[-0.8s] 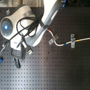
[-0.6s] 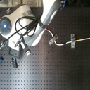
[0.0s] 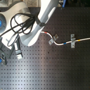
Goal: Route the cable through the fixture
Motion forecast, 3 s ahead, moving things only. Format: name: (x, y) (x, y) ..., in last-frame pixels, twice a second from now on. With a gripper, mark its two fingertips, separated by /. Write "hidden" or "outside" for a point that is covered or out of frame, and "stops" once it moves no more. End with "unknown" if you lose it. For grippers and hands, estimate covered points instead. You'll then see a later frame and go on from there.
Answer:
white cable with colored bands: (51, 37) (51, 37) (53, 38) (53, 38) (53, 38) stops
robot's right gripper: (21, 34)/(22, 34) (21, 34)/(22, 33) (24, 34)/(24, 34) (25, 32)/(25, 32) (24, 32)/(25, 32) (25, 33)/(26, 33) (23, 31)/(23, 32)

